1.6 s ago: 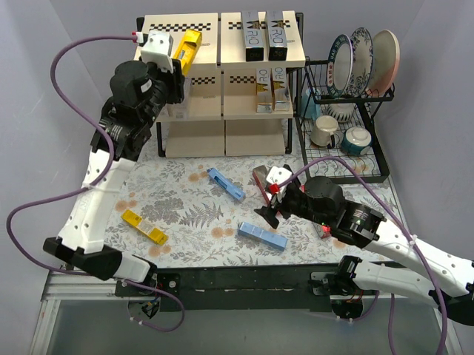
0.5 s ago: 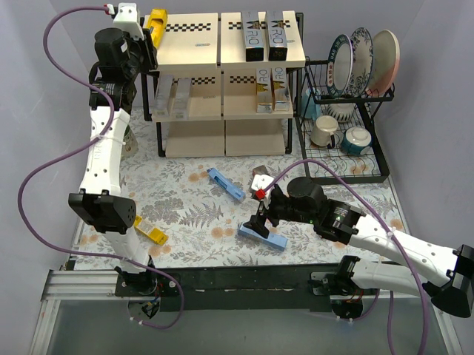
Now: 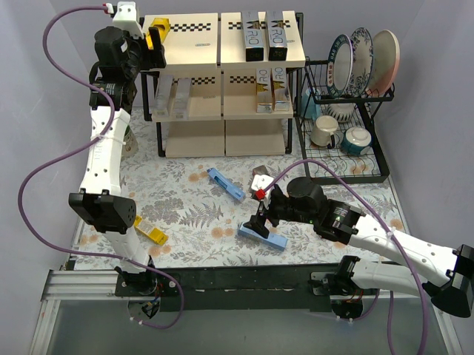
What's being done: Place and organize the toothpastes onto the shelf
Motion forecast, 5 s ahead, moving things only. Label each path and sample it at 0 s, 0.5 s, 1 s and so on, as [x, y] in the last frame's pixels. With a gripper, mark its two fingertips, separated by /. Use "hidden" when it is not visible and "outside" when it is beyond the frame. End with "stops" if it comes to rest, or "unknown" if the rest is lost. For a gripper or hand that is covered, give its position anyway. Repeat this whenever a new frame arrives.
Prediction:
yellow toothpaste box: [144, 226] [144, 226] [144, 226] [144, 226] [148, 222] [169, 215] [202, 205] [215, 208] [223, 205] [223, 210] [224, 211]
robot's left gripper: [137, 47]/[162, 47] [107, 64]/[141, 57] [116, 171]/[140, 152] [129, 226]/[144, 202] [137, 234]/[148, 217] [168, 214]/[177, 207] [198, 208]/[207, 205] [215, 210]/[221, 212] [222, 210]/[227, 215] [221, 213]/[226, 218] [223, 218]/[227, 224]
robot's right gripper: [243, 224]/[252, 197] [243, 224]/[252, 198] [245, 226]/[254, 200] [246, 228]/[255, 203] [246, 227]/[256, 202] [247, 228]/[256, 203] [247, 230]/[257, 207] [247, 226]/[257, 202] [244, 224]/[247, 196] [245, 219]/[242, 196] [243, 214]/[240, 192]

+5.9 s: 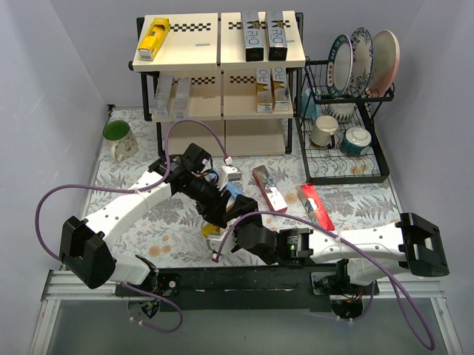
yellow toothpaste box: [224, 214] [218, 218] [220, 233] [232, 212] [253, 181] [262, 168] [266, 167] [269, 167] [270, 166] [270, 170] [256, 169]
robot's left gripper: [224, 221]/[227, 227] [220, 221]/[224, 227] [218, 196]/[227, 212] [173, 147]/[203, 158] [199, 172]/[222, 182] [226, 186]/[245, 201] [238, 186]/[260, 202] [245, 183]/[266, 197] [250, 181]/[267, 191] [255, 181]/[265, 187] [243, 181]/[252, 185]
robot's right gripper: [240, 216]/[237, 196] [240, 214]/[238, 205] [242, 233]/[240, 223] [239, 219]/[243, 211] [246, 200]/[252, 199] [249, 186]/[252, 189] [252, 183]/[254, 187] [254, 182]/[256, 186] [255, 181]/[256, 185] [255, 181]/[257, 185] [259, 182]/[265, 189]

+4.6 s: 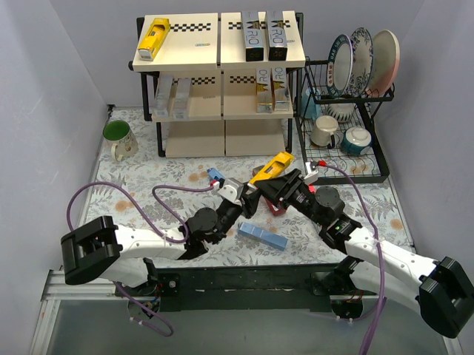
yellow toothpaste box: [270, 171] [252, 168] [231, 134] [216, 84] [182, 38] [176, 41] stops
robot's left gripper: [253, 182]/[262, 187] [238, 178]/[247, 182] [215, 151]/[226, 155] [209, 99]/[222, 100] [175, 50]/[187, 50] [168, 48]/[178, 47] [170, 52]/[180, 52] [167, 56]/[178, 56] [161, 57]/[181, 57] [141, 50]/[174, 50] [129, 124]/[159, 122]
robot's right gripper: [256, 181]/[258, 188] [262, 183]/[269, 188] [282, 177]/[299, 178] [283, 182]/[304, 180] [278, 187]/[299, 183] [275, 189]/[296, 183] [274, 190]/[294, 183] [273, 189]/[292, 182] [272, 189]/[292, 182] [272, 189]/[292, 182] [268, 201]/[287, 191]

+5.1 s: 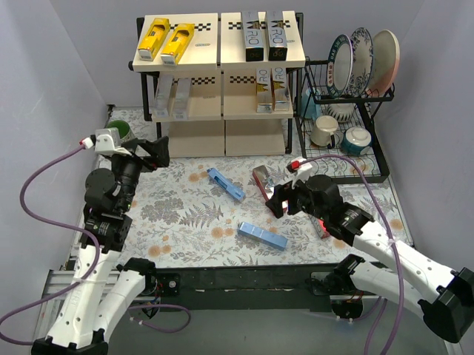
blue toothpaste box: [262, 236] [262, 236] [254, 240] [240, 247] [240, 247] [240, 247] [241, 247] [243, 247] [243, 246] [243, 246] [245, 242]
robot's left gripper: [138, 138]/[166, 135] [153, 174]/[178, 171] [155, 175]/[180, 172] [165, 184]/[187, 178] [196, 217]/[219, 207] [207, 232]/[229, 225] [218, 234]/[230, 232] [222, 212]/[228, 212] [207, 195]/[227, 193] [162, 178]/[188, 167] [149, 176]/[175, 163]
robot's right gripper: [266, 202]/[284, 193] [264, 227]/[279, 217] [256, 255]/[267, 242] [226, 244]/[236, 230] [257, 214]/[274, 205] [260, 213]/[278, 205] [263, 211]/[281, 203] [264, 210]/[281, 203] [255, 225]/[268, 213] [232, 246]/[240, 230] [230, 240]/[236, 231]

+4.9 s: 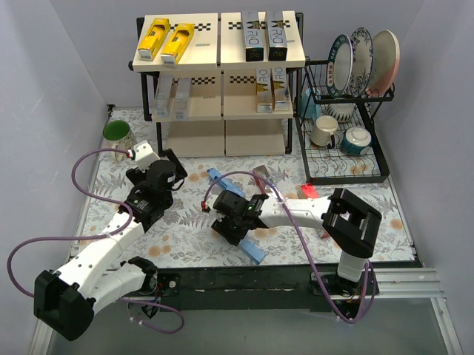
blue toothpaste box: [244, 246] [245, 230] [244, 217] [236, 217] [233, 218] [233, 218] [231, 216] [230, 206] [231, 195] [231, 194] [238, 189]
robot's left gripper: [149, 176]/[175, 163] [153, 176]/[179, 164] [170, 183]/[195, 173] [186, 199]/[212, 192] [207, 215]/[234, 215] [220, 214]/[242, 214] [226, 214]/[234, 213] [225, 198]/[232, 194] [226, 190]/[232, 185] [227, 190]/[232, 185] [217, 188]/[234, 174]
robot's right gripper: [230, 242]/[236, 232] [232, 209]/[241, 203] [234, 213]/[249, 206] [226, 227]/[236, 220] [260, 196]/[276, 193] [272, 196]/[289, 194] [271, 199]/[288, 196] [252, 207]/[265, 199] [237, 217]/[247, 207] [235, 213]/[244, 206] [241, 212]/[248, 208]

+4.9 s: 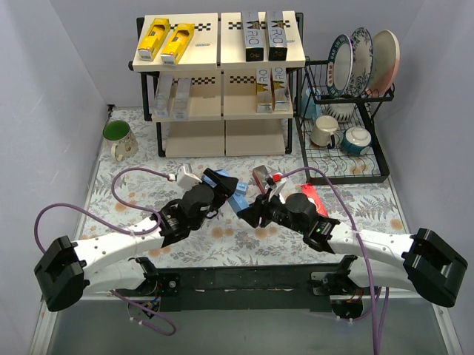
blue toothpaste box: [233, 194] [253, 177] [270, 153] [272, 139] [271, 136] stops
robot's left gripper: [223, 190]/[236, 178] [185, 162]/[210, 153] [159, 154]/[188, 146] [156, 154]/[185, 146] [155, 153]/[184, 146] [155, 153]/[184, 146] [156, 153]/[185, 146] [158, 153]/[187, 147] stops
robot's right gripper: [238, 211]/[244, 207] [257, 196]/[266, 191] [269, 169]/[279, 167] [268, 151]/[278, 150] [266, 147]/[275, 147] [267, 148]/[277, 147] [265, 151]/[281, 150] [250, 170]/[263, 161] [241, 188]/[248, 175] [238, 197]/[242, 186] [234, 199]/[238, 188]

